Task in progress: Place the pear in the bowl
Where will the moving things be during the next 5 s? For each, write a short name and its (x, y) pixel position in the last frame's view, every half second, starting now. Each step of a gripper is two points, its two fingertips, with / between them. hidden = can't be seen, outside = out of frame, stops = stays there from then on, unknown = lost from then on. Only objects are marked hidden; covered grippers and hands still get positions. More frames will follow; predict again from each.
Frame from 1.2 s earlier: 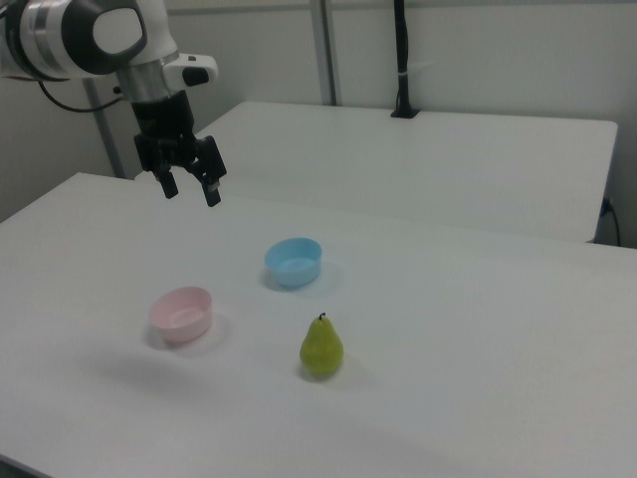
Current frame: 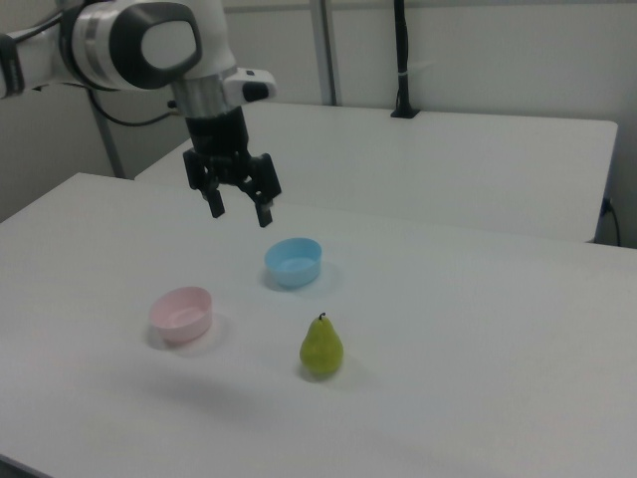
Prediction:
green pear: (321, 349) (321, 349) (321, 349) (323, 347) (325, 345) (320, 338) (274, 301) (228, 263) (185, 263) (173, 276) (175, 290)
gripper: (266, 223)/(222, 216) (315, 267)/(271, 258) (334, 324)/(290, 314) (345, 351)/(301, 342) (342, 353)/(311, 347) (344, 343)/(313, 338) (325, 298)/(293, 294) (249, 260)/(221, 257) (191, 266)/(166, 262) (190, 292)/(164, 288) (189, 305)/(164, 301)

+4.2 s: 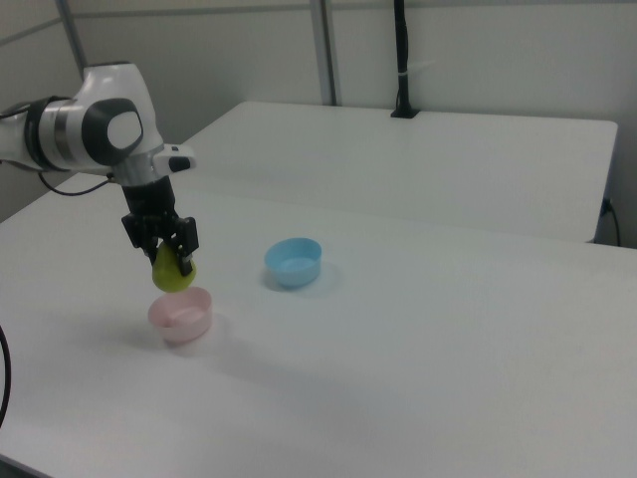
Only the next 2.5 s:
green pear: (172, 267) (174, 281) (176, 294) (177, 305) stops
gripper: (187, 272)/(162, 268) (190, 296)/(165, 292) (191, 305)/(163, 300) (201, 278)/(165, 273) (216, 223)/(180, 215) (222, 203)/(187, 194)

